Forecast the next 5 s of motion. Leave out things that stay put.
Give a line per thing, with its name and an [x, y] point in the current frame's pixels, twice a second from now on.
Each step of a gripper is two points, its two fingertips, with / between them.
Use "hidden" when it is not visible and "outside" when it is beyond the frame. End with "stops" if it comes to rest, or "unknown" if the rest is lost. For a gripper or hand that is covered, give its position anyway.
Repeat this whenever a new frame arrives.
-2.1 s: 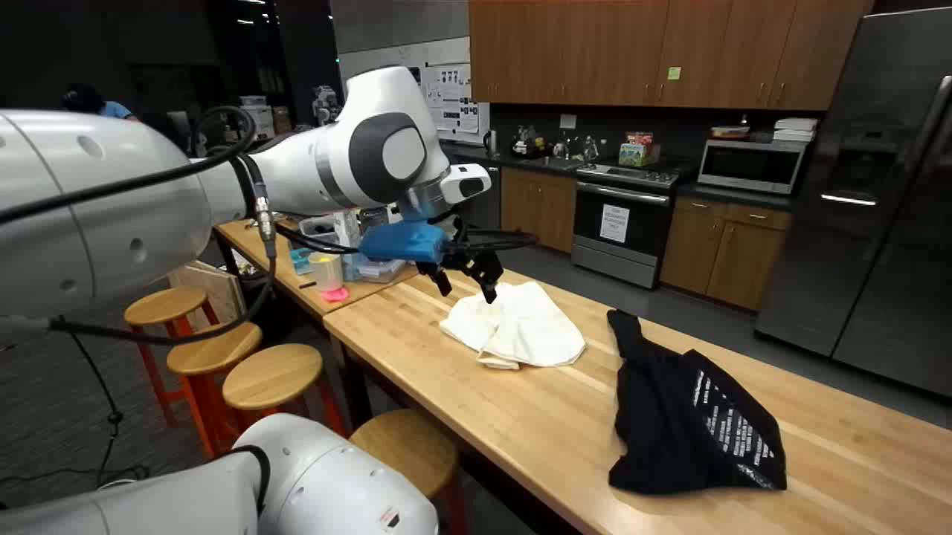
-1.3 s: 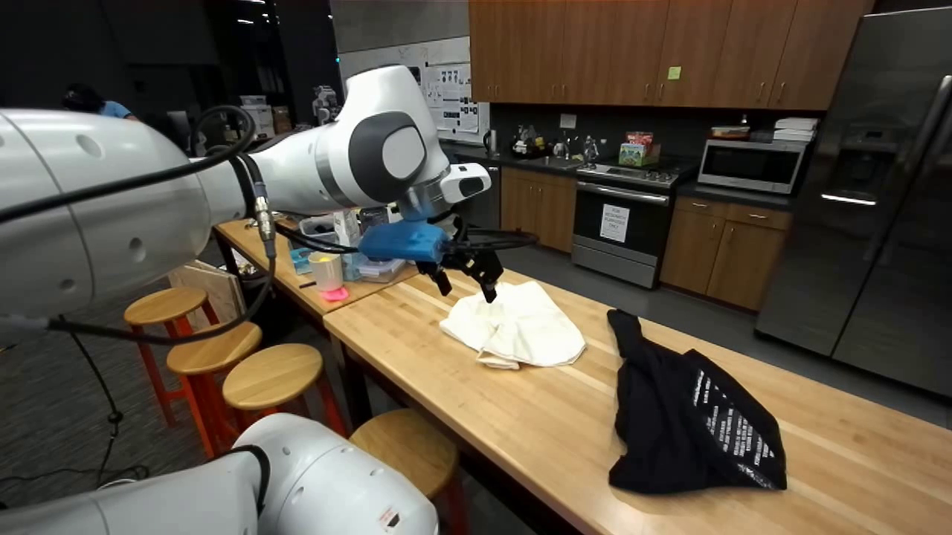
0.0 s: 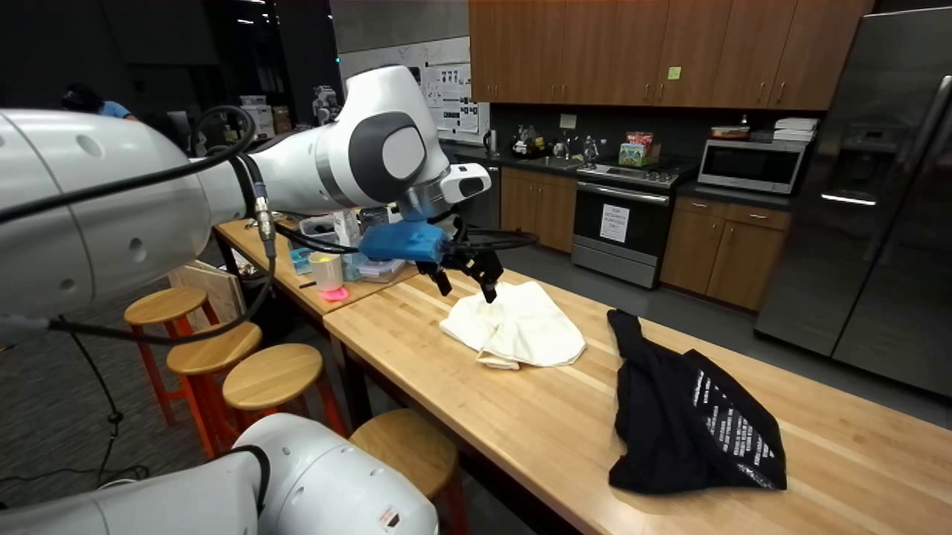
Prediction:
gripper: [493, 301]/[451, 295] [497, 292]/[455, 287] [503, 275]/[461, 273] [535, 241]/[492, 241] [555, 230]/[510, 229] [555, 247]/[511, 244] [568, 257]/[525, 254] [589, 223]/[545, 222] [589, 224]/[545, 223] [606, 262]/[559, 258] [616, 258]/[569, 257]

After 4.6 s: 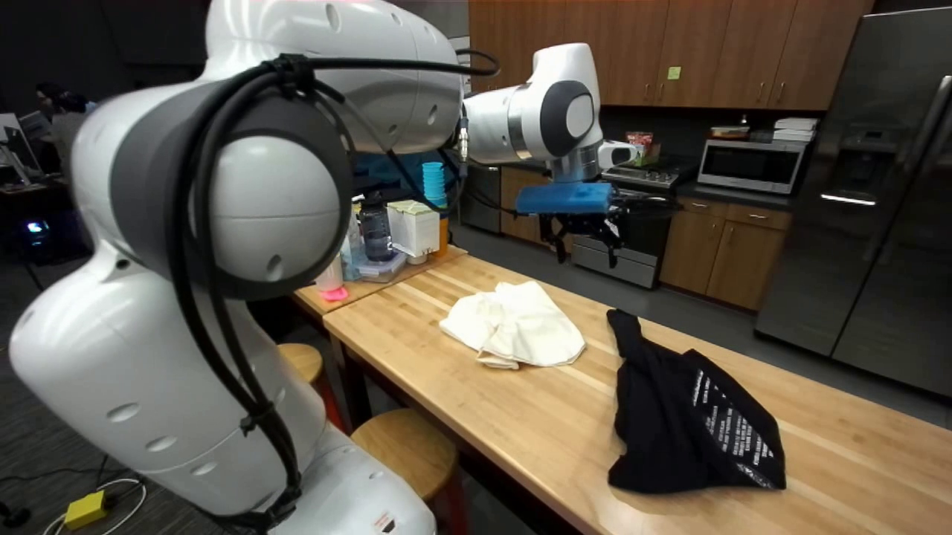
gripper: [613, 268]/[566, 265] [607, 245]/[562, 246] [599, 224]/[556, 228] [599, 223]/[556, 227] [597, 225]/[555, 229] [589, 220]/[548, 224] [574, 212]/[535, 217] [564, 231]/[527, 234] [565, 245]/[528, 247] [570, 253]/[533, 255] [570, 253]/[533, 255]

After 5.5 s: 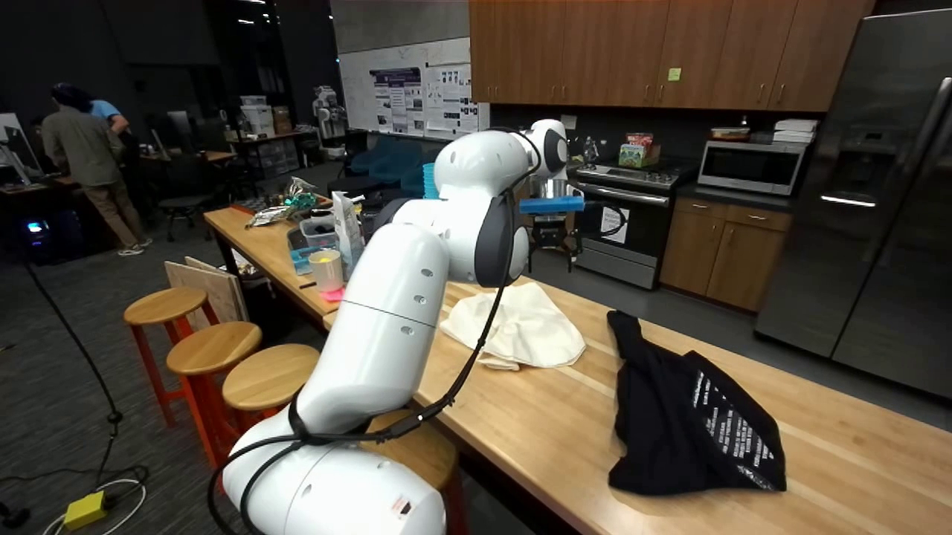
gripper: [568, 274]/[532, 274] [563, 293]/[527, 293] [561, 293]/[525, 293] [561, 294]/[526, 294] [566, 308]/[530, 307] [566, 332]/[531, 329] stops

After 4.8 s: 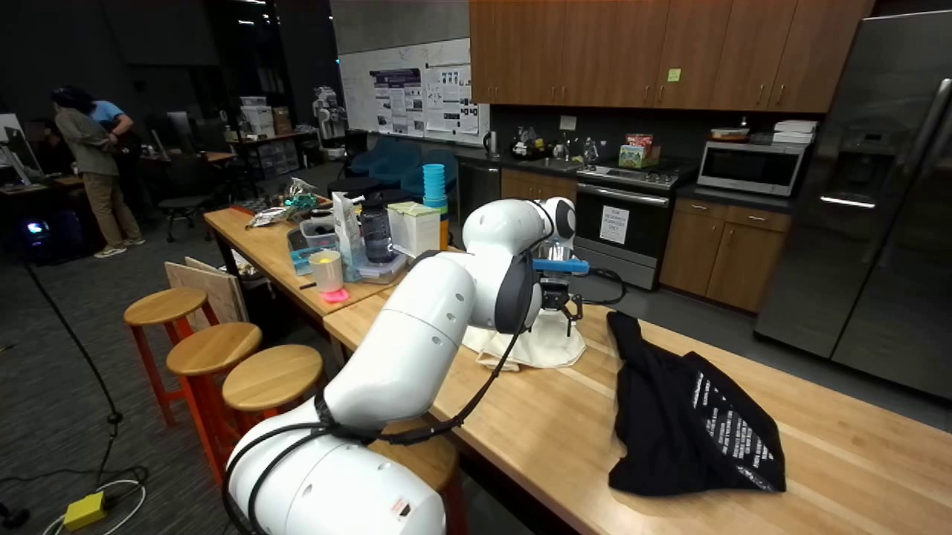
gripper: [567, 336]/[531, 332] [565, 336]/[530, 333] [558, 333]/[523, 330] [548, 327]/[513, 326] [547, 329]/[513, 327] [545, 329]/[511, 328] [545, 329]/[511, 328] [545, 329]/[511, 328] [544, 330]/[510, 329] [546, 327]/[514, 327] [538, 332]/[525, 332]

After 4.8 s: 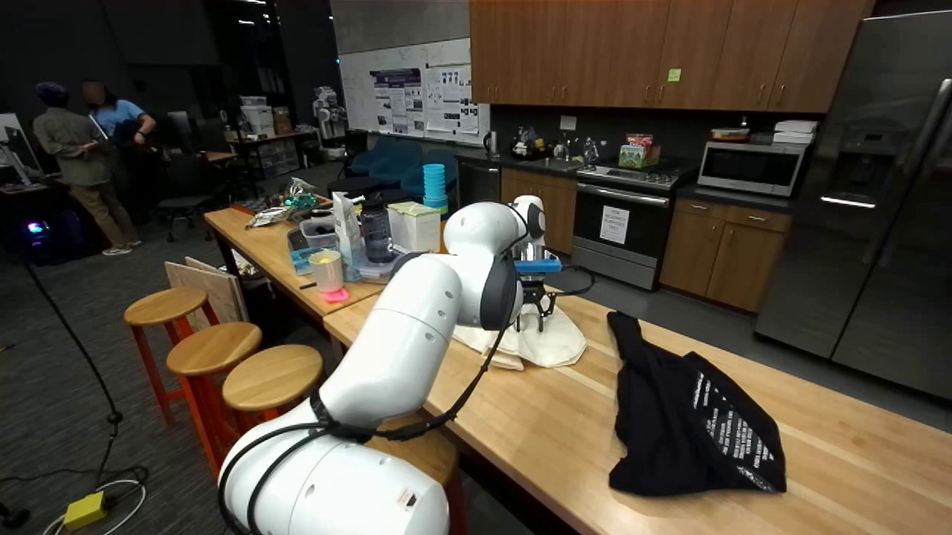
cream cloth bag: [516, 327] [517, 327] [517, 325] [515, 321] [515, 316] [515, 309] [515, 304] [519, 311] [527, 322] [535, 331] [535, 343]
gripper: [541, 330]/[520, 330] [533, 332]/[530, 332] [532, 323]/[532, 323] [529, 309]/[529, 309] [537, 303]/[537, 303] [534, 292]/[534, 292] [522, 282]/[522, 282] [534, 296]/[534, 296] [543, 315]/[543, 315] [549, 329]/[549, 329] [550, 347]/[550, 347]

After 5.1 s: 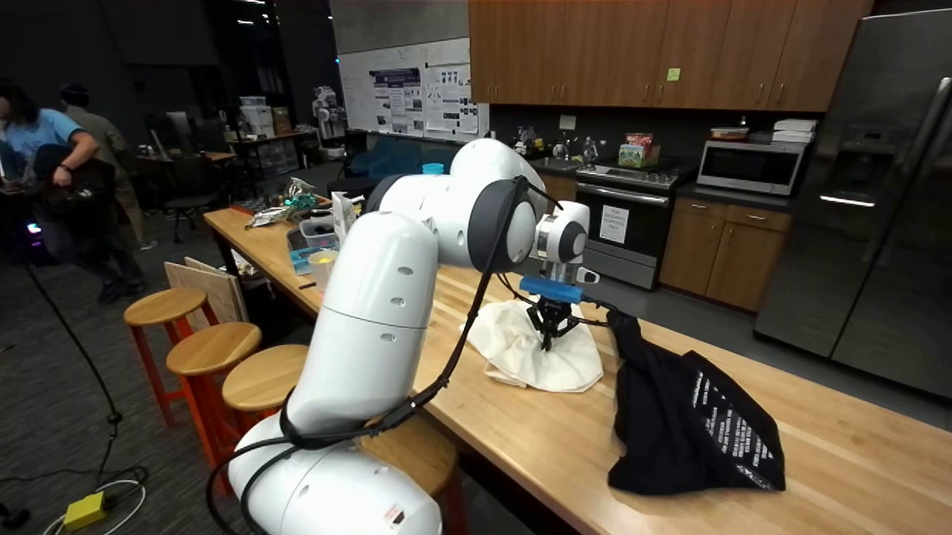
cream cloth bag: [534, 346] [516, 340] [506, 328] [521, 335] [538, 337] [551, 325] [580, 312] [594, 309] stops
gripper: [547, 349]/[547, 349] [525, 331]/[525, 331] [518, 311]/[518, 311] [535, 318]/[535, 318] [546, 312]/[546, 312] [547, 290]/[547, 290] [575, 272]/[575, 272] [590, 269]/[590, 269] stops

